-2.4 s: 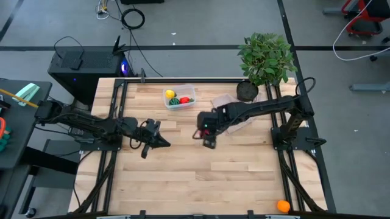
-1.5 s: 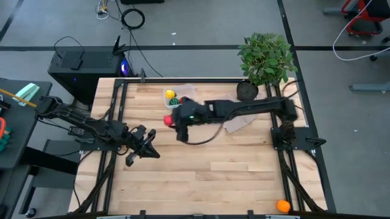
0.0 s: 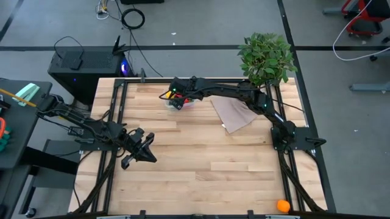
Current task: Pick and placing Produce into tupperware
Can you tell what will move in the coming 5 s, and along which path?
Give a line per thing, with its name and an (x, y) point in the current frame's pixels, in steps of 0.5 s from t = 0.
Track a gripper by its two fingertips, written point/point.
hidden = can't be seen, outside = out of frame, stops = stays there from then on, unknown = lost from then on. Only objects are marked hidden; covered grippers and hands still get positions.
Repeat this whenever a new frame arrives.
toy orange: (283, 206) (283, 206) (283, 206) (283, 206) (283, 206) (283, 206) (283, 206) (283, 207) (283, 208) (276, 206) (246, 183)
robot's right gripper: (178, 98)/(186, 88) (192, 128)/(196, 116) (212, 166)/(215, 153) (247, 186)/(253, 174) (271, 206)/(284, 194) (275, 214)/(289, 204) (278, 214)/(292, 206) (276, 212)/(291, 207) (279, 215)/(293, 210) (276, 212)/(286, 208) (233, 190)/(243, 187)

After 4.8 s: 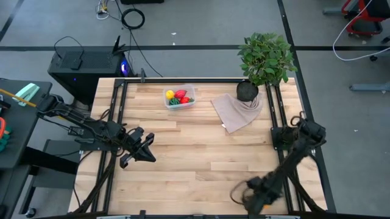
toy orange: (266, 203) (216, 152) (186, 114) (179, 100) stops
robot's left gripper: (156, 160)/(155, 161) (156, 161)/(155, 161) (150, 167)/(150, 167) (142, 175)/(142, 175) (142, 175)/(141, 176) (142, 175)/(141, 176) (142, 175)/(141, 176) (142, 175)/(141, 176) (140, 174)/(140, 174) (149, 157)/(149, 157) (149, 148)/(149, 148)
robot's right gripper: (256, 205)/(267, 201) (203, 163)/(212, 158) (177, 110)/(186, 103) (170, 104)/(178, 99) (176, 91)/(185, 88) (174, 92)/(185, 89) (173, 97)/(183, 92) (172, 97)/(180, 92) (177, 130)/(178, 129) (181, 164)/(181, 164) (160, 168)/(160, 168)

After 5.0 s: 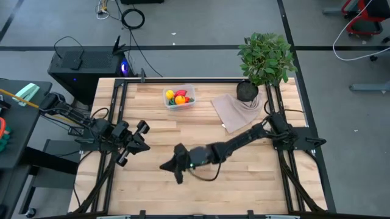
robot's left gripper: (149, 148)/(149, 148) (145, 145)/(145, 145) (152, 134)/(151, 135) (158, 110)/(158, 111) (158, 101)/(158, 102) stops
robot's right gripper: (160, 168)/(160, 168) (183, 130)/(183, 130) (229, 120)/(229, 120) (245, 127)/(245, 127) (246, 127)/(246, 127) (254, 112)/(254, 112) (281, 107)/(281, 107) (275, 109)/(275, 109) (243, 121)/(243, 121) stops

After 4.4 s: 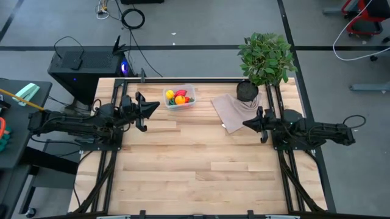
robot's left gripper: (159, 103)/(159, 103) (159, 102)/(159, 103) (150, 101)/(150, 101) (129, 92)/(129, 92) (87, 92)/(88, 92) (77, 106)/(77, 106) (137, 114)/(137, 114) (153, 125)/(153, 125) stops

